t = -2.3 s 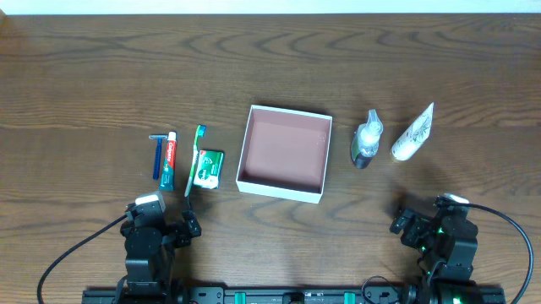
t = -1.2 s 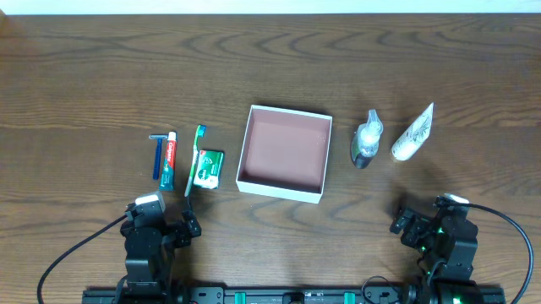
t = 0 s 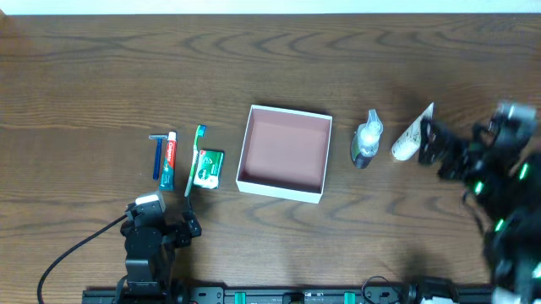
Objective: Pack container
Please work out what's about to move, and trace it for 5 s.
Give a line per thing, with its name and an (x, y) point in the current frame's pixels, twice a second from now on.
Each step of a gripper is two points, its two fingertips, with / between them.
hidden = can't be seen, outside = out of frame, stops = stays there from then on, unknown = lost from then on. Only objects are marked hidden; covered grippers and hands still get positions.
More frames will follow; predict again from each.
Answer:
white lotion tube: (413, 136) (418, 133) (424, 130) (414, 120) (350, 95) (313, 119) (320, 119) stops
robot's right gripper: (424, 117)/(471, 125) (412, 89)/(449, 97) (423, 121)/(430, 123) (449, 94)/(449, 94) (352, 85)/(352, 85) (316, 101)/(316, 101) (314, 99)/(337, 99) (347, 87)/(386, 85) (358, 119)/(393, 119) (362, 135)/(386, 135) (372, 131)/(389, 131)

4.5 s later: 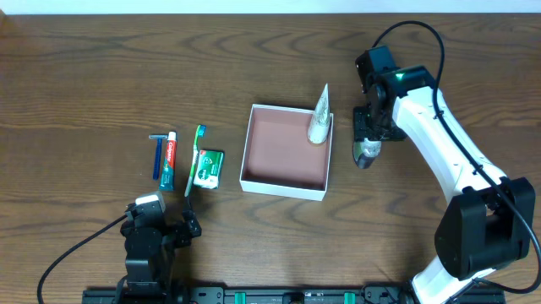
clear pump bottle with dark liquid: (368, 142) (374, 141) (349, 147) (324, 153) (310, 157) stops
robot's left gripper: (149, 198)/(192, 192) (149, 198)/(192, 192) (149, 198)/(192, 192) (149, 198)/(192, 192) (149, 198)/(192, 192) (149, 198)/(192, 192) (147, 192)/(190, 187) (128, 176)/(174, 164) (119, 131)/(162, 122) (128, 142)/(163, 136) (143, 144)/(167, 142)
robot's right gripper: (362, 135)/(386, 135) (372, 131)/(389, 131) (344, 146)/(362, 144) (303, 137)/(319, 137) (297, 143)/(326, 143) (386, 99)/(436, 115) (471, 95)/(520, 127) stops

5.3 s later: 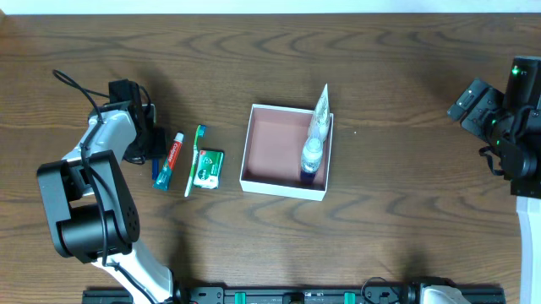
blue razor: (156, 155) (158, 143) (234, 135) (264, 150) (271, 156) stops
red and teal toothpaste tube: (170, 162) (171, 161) hidden (171, 161) (171, 161) (171, 161) (171, 161) (172, 163) (183, 160) (228, 140) (268, 149)
robot's left gripper: (151, 142)/(160, 142) (156, 140)/(159, 140) (242, 108)/(244, 108) (278, 141)/(279, 141) (266, 144)/(290, 147) (215, 115)/(248, 117) (156, 141)/(185, 138) (171, 144)/(187, 143) (179, 153)/(181, 153) (243, 113)/(246, 114) (281, 131)/(284, 132)

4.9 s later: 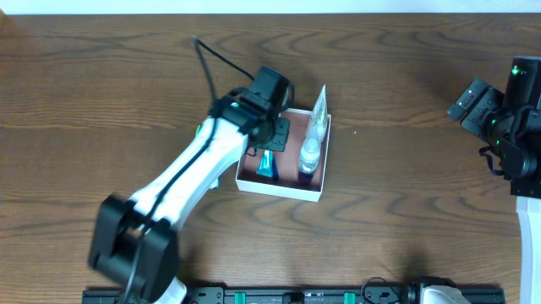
blue razor: (271, 156) (276, 144) stops
green and white toothbrush: (194, 160) (194, 160) hidden (194, 160) (194, 160) (194, 160) (193, 163) (205, 143) (247, 135) (275, 148) (284, 156)
robot's left gripper: (282, 126)/(285, 127) (278, 132)/(289, 134) (211, 114)/(247, 116) (170, 131)/(201, 131) (183, 138)/(202, 139) (193, 142)/(203, 143) (195, 146)/(202, 146) (195, 130)/(196, 130) (271, 107)/(272, 108) (279, 132)/(283, 133) (276, 129)/(288, 131)

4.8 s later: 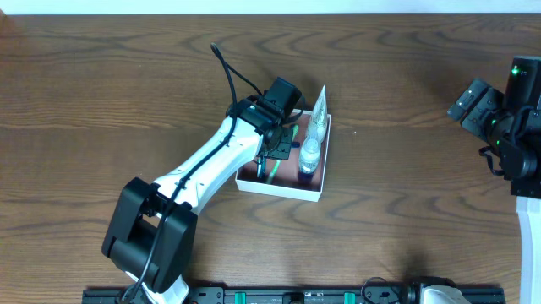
green and white soap packet: hidden (210, 169) (209, 170) (209, 172) (213, 171) (237, 159) (260, 148) (271, 145) (274, 147) (277, 149) (278, 150)
robot's left gripper: (278, 139)/(287, 141) (206, 111)/(238, 113) (196, 146)/(226, 149) (205, 156)/(233, 159) (206, 164)/(225, 166) (240, 109)/(260, 116) (273, 127)/(290, 134) (264, 122)/(299, 135) (229, 78)/(279, 94) (111, 132)/(179, 140) (99, 167)/(157, 157)

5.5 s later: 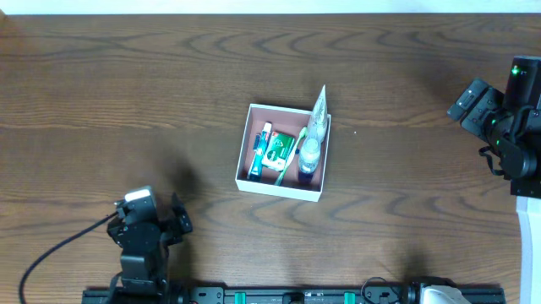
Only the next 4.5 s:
robot's left gripper: (133, 196)/(178, 187) (142, 201)/(185, 194) stops
robot's right gripper: (468, 95)/(517, 127) (468, 95)/(517, 127) (468, 95)/(517, 127) (468, 95)/(517, 127) (448, 148)/(492, 175) (404, 193)/(442, 208) (398, 195)/(436, 209) stops

